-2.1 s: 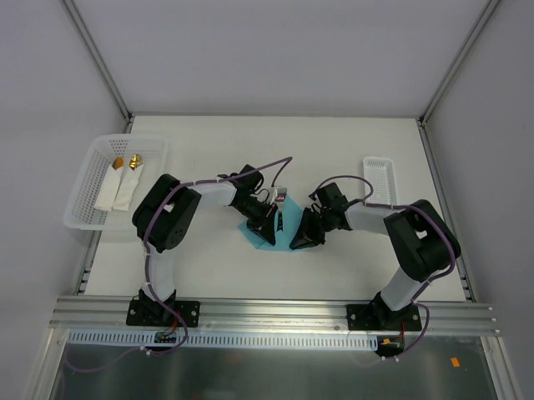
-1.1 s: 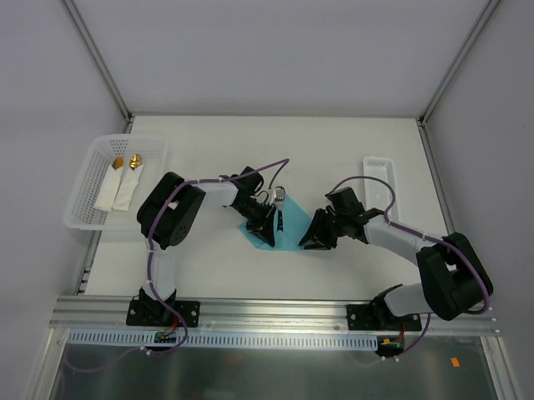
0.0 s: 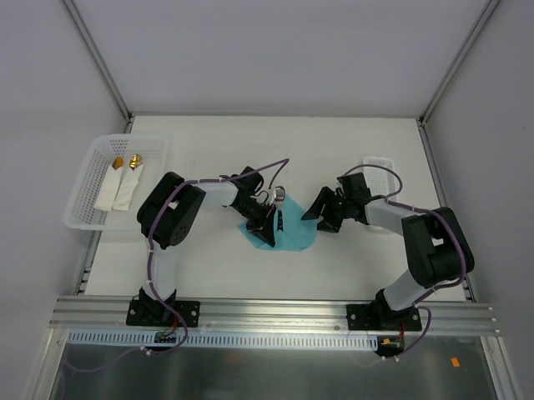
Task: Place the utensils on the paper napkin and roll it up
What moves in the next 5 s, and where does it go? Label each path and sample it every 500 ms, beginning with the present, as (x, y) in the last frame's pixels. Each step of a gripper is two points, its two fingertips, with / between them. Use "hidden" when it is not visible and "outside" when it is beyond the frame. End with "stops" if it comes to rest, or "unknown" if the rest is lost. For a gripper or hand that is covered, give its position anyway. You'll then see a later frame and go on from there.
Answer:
robot's right gripper: (303, 219)/(314, 227) (296, 230)/(307, 237) (296, 233)/(305, 240) (296, 232)/(307, 241) (291, 237)/(302, 247) (299, 238)/(310, 250) (309, 243)/(311, 245) (309, 231)/(309, 231) (300, 221)/(308, 230) (296, 226)/(302, 235) (298, 228)/(307, 237)

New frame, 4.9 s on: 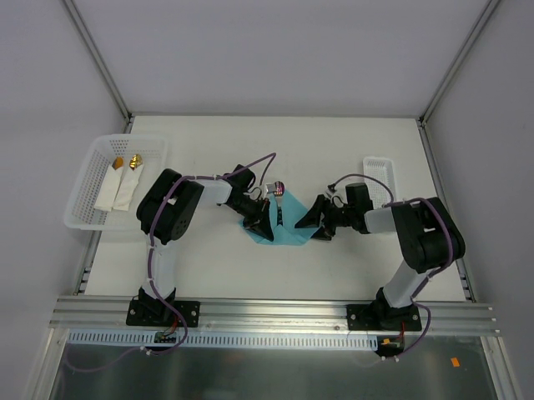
robot's right gripper: (297, 228)/(305, 236) (301, 229)/(309, 237) (299, 233)/(305, 237) (294, 231)/(304, 239) (292, 235)/(301, 239) (316, 239)/(316, 239) (310, 233)/(321, 237) (308, 225)/(320, 230) (310, 227)/(310, 227) (295, 222)/(295, 222) (283, 219)/(283, 219)

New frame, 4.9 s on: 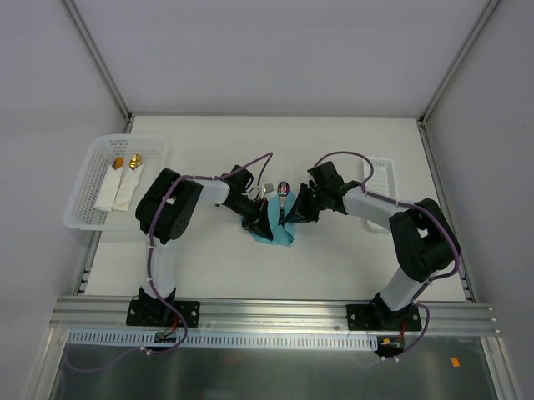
robot's left gripper: (272, 238)/(273, 237) (272, 238)/(273, 237) (272, 238)/(272, 237) (271, 238)/(271, 238) (266, 235)/(266, 235) (257, 209)/(257, 209) (256, 198)/(257, 198) (275, 209)/(275, 209) (277, 220)/(277, 220) (273, 223)/(274, 223) (270, 222)/(270, 222)
robot's right gripper: (286, 220)/(286, 220) (275, 218)/(275, 218) (268, 215)/(268, 215) (265, 218)/(272, 224) (261, 213)/(272, 224) (259, 212)/(272, 224) (260, 214)/(270, 224) (260, 217)/(270, 226) (260, 220)/(271, 228) stops

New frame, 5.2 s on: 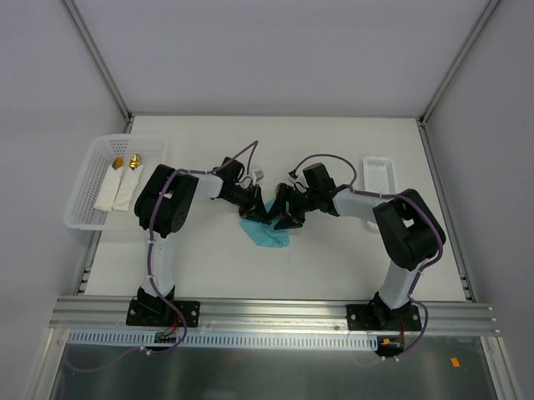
teal paper napkin: (270, 223) (269, 223) (269, 223) (268, 223) (268, 223) (268, 224) (268, 224) (269, 224) (272, 224) (280, 223) (283, 223)
robot's left gripper: (270, 222)/(270, 222) (270, 222)/(270, 222) (269, 222)/(270, 222) (268, 222)/(268, 222) (268, 222)/(268, 222) (261, 214)/(263, 213) (234, 222)/(242, 221) (242, 228)/(249, 226) (257, 227)/(259, 227) (276, 220)/(276, 220) (288, 219)/(288, 219)
robot's right gripper: (264, 221)/(274, 227) (275, 241)/(278, 243) (276, 241)/(278, 243) (276, 223)/(279, 225) (278, 237)/(281, 239) (280, 238)/(282, 239) stops

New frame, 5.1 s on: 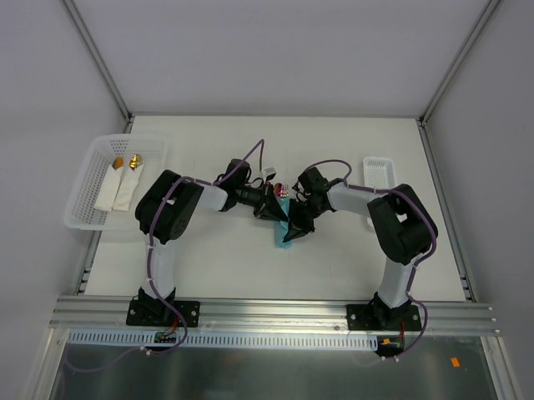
robot's left gripper: (289, 219)/(289, 219) (288, 224)/(289, 223) (288, 225)/(288, 224) (287, 224)/(291, 220) (286, 223)/(294, 216) (287, 219)/(294, 214) (283, 208)/(287, 205) (284, 218)/(285, 217) stops
robot's right gripper: (283, 240)/(284, 241) (284, 241)/(285, 241) (287, 239)/(296, 242) (287, 227)/(301, 232) (287, 232)/(295, 234) (292, 233)/(292, 233) (293, 234)/(293, 234) (292, 235)/(292, 235) (293, 232)/(297, 233) (291, 197)/(295, 199) (282, 208)/(291, 211)

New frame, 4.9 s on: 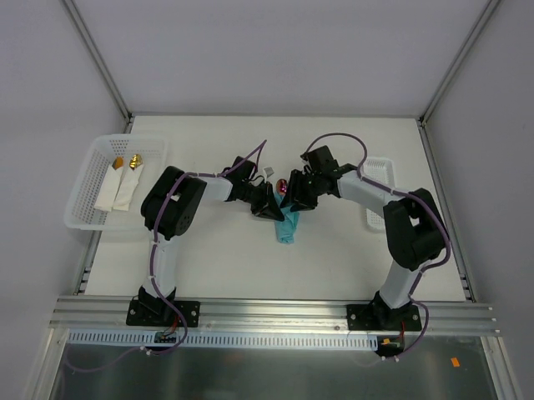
robot's left gripper: (283, 219)/(284, 219) (283, 219)/(284, 219) (283, 219)/(284, 219) (283, 219)/(284, 219) (283, 219)/(284, 219) (284, 215)/(286, 214) (290, 211)/(292, 210) (290, 215)/(291, 215) (290, 215)/(291, 215) (290, 216)/(291, 215) (280, 220)/(286, 218)
robot's right gripper: (281, 206)/(291, 209) (295, 216)/(300, 217) (294, 214)/(305, 217) (290, 208)/(303, 211) (300, 212)/(300, 212) (303, 215)/(303, 215) (303, 217)/(303, 217) (302, 215)/(306, 216) (296, 186)/(300, 188) (294, 224)/(298, 225) (293, 226)/(295, 227)

